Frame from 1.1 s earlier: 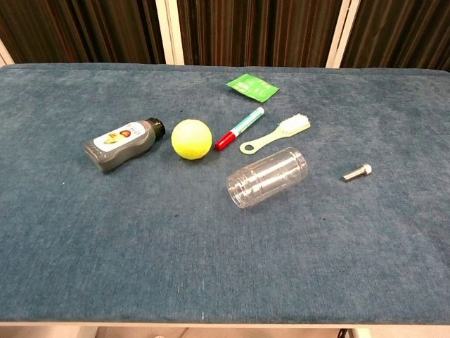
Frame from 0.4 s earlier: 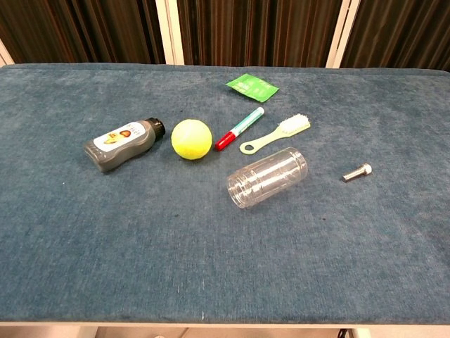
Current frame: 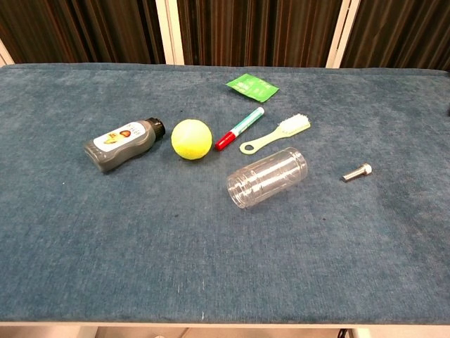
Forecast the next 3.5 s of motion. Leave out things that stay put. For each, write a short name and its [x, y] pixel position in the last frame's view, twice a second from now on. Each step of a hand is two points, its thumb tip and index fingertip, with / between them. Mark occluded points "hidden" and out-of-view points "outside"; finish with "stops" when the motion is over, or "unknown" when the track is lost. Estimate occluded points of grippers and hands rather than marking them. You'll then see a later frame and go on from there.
silver metal bolt: [357, 173] [357, 173] [357, 173] [357, 173] [356, 172] [354, 169] [334, 124] hidden
five-fingered robot hand: outside [394, 163]/[374, 137] [374, 173]/[360, 154] [363, 179]/[352, 164] [358, 178]/[350, 167] [355, 173]/[351, 166] [336, 130]/[332, 120] outside

